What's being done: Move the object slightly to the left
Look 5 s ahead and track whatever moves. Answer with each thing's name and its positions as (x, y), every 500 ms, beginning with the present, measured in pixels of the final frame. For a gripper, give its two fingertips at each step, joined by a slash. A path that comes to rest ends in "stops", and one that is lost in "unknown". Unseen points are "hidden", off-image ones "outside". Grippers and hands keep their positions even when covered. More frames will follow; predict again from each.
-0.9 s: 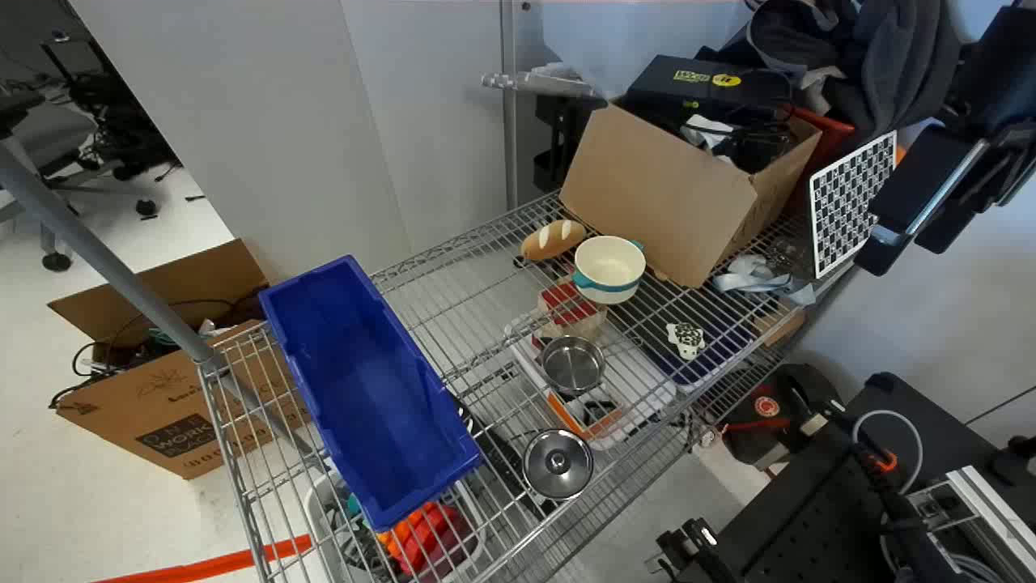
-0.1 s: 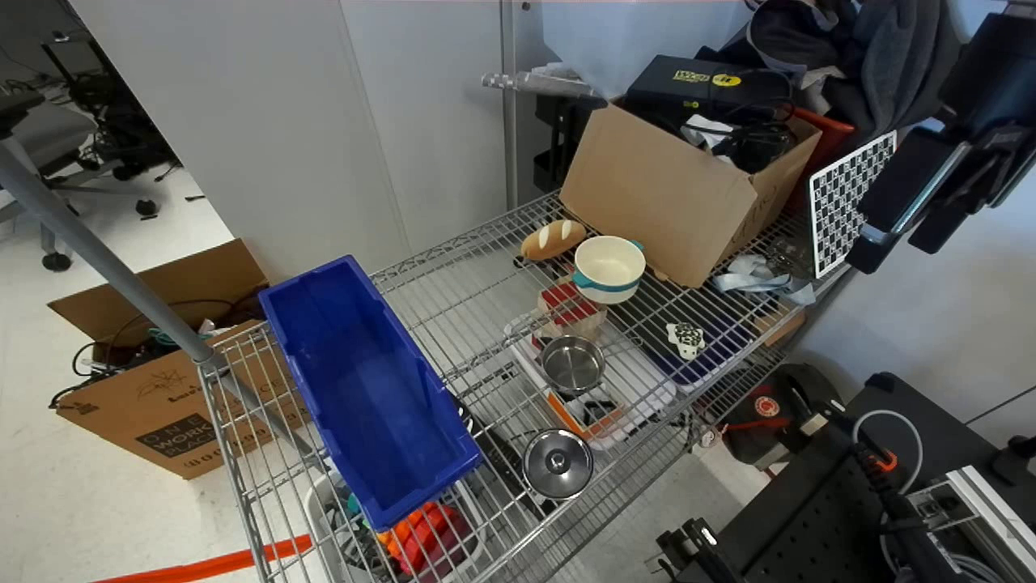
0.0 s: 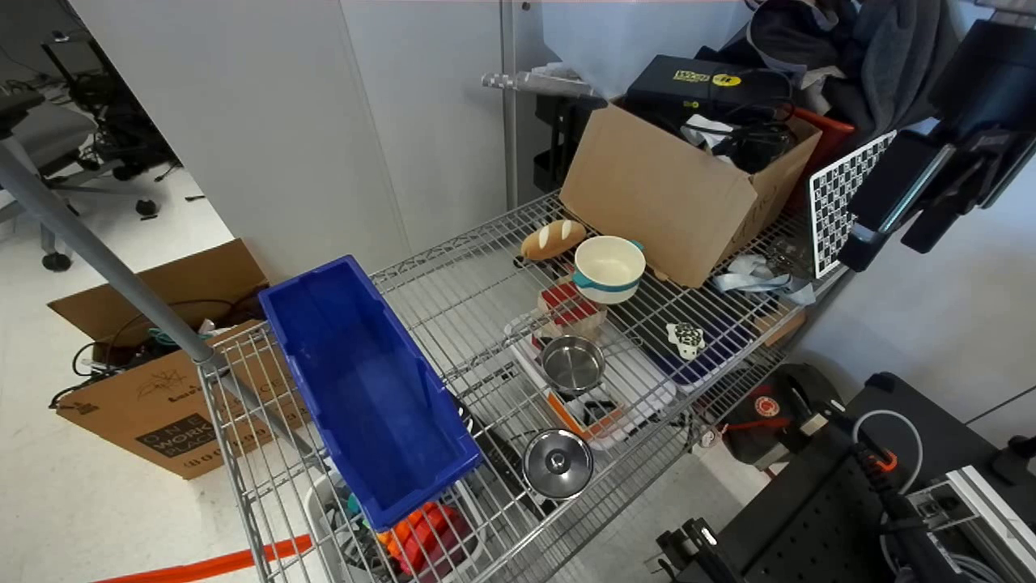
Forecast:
black and white spotted plush toy: (686, 338) (686, 338) (686, 338) (686, 338) (686, 338) (686, 338) (686, 339) (686, 355) (661, 390) (636, 408) (625, 414)
gripper: (915, 246)/(855, 263) (846, 252)/(784, 262) (815, 272)/(757, 282) (774, 291)/(721, 300) (741, 313)/(691, 326) (722, 325)/(679, 336) (693, 336)/(677, 340) (684, 340)/(680, 341) (664, 385)/(660, 388) (621, 382)/(616, 385) (618, 396)/(614, 398)

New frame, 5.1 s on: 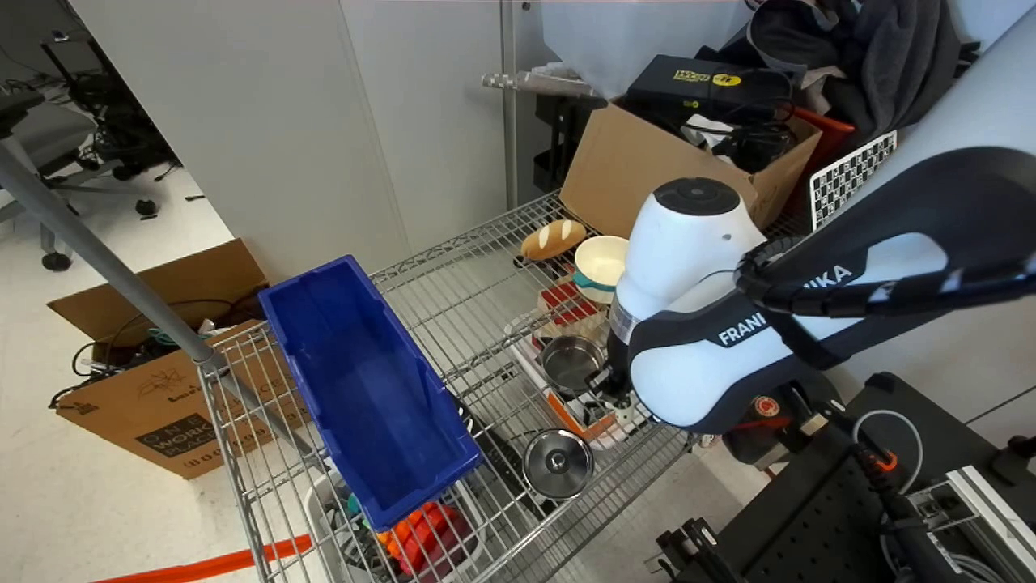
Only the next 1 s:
gripper: (619, 397)/(615, 400) (630, 395)/(605, 407) (663, 398)/(616, 423)

